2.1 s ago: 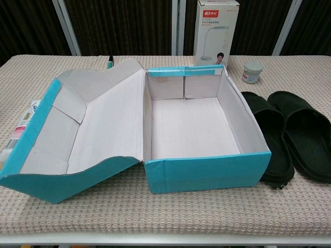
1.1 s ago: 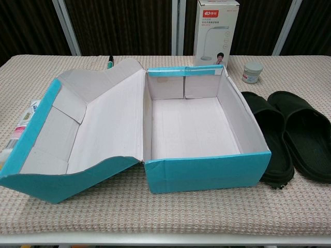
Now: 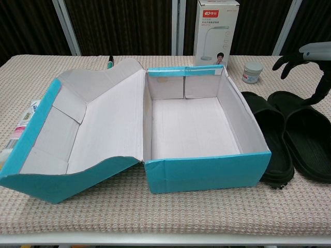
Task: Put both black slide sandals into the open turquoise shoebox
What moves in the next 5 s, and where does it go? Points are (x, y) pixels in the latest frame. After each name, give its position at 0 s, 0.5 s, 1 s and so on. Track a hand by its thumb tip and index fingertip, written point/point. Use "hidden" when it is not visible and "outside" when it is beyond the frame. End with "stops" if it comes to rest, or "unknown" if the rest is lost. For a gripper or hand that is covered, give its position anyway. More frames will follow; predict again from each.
black slide sandal: (267, 138) (267, 138) (267, 138) (267, 138) (268, 139) (268, 137) (270, 118) (291, 85) (264, 74) (206, 86) (184, 88)
five-fingered robot hand: (303, 103)/(273, 69) (283, 112)/(253, 79) (277, 117)/(247, 86) (274, 118)/(246, 88) (275, 119)/(249, 95) (275, 115)/(254, 94) (281, 97)/(261, 73) (306, 55)/(281, 33) (285, 48)/(257, 17) (224, 63)/(204, 31) (205, 70)/(190, 39)

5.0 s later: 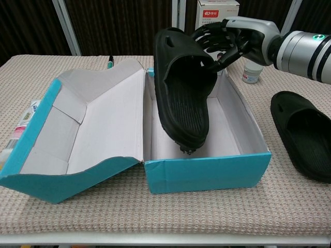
black slide sandal: (184, 88) (175, 101) (167, 100) (163, 103) (164, 107) (169, 114) (171, 123) (170, 127) stops
five-fingered robot hand: (205, 70)/(190, 39) (196, 83)/(179, 54) (186, 85)/(171, 57) (183, 91)/(169, 64) (184, 99)/(171, 72) (186, 110)/(174, 80) (187, 117)/(173, 86) (186, 119)/(169, 83) (187, 111)/(165, 67) (207, 86)/(180, 31) (270, 76)/(238, 21)

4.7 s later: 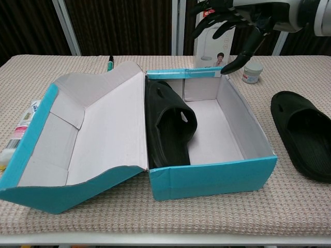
black slide sandal: (308, 136) (308, 136) (308, 136) (308, 136) (308, 136) (308, 136) (308, 136) (309, 136) (314, 124) (312, 92) (280, 66)
five-fingered robot hand: (221, 72)/(190, 12) (303, 79)/(270, 27) (329, 97)/(298, 56) (327, 118)/(296, 79) (317, 123)/(284, 86) (312, 124)/(278, 88) (311, 125)/(278, 90) (312, 121)/(284, 91) (318, 105)/(293, 79) (325, 69)/(295, 43) (299, 42)/(265, 13)

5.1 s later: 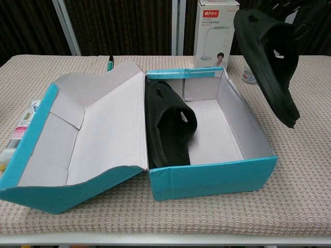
black slide sandal: (269, 64) (239, 84) (224, 98) (221, 103) (221, 106) (223, 110) (222, 118) (220, 121) stops
five-fingered robot hand: (288, 39)/(255, 9) (250, 61)/(220, 32) (233, 75)/(202, 48) (229, 83)/(198, 56) (230, 89)/(200, 62) (232, 93)/(201, 66) (231, 101)/(201, 73) (229, 104)/(196, 69) (227, 105)/(191, 64) (230, 82)/(195, 31) (302, 41)/(293, 0)

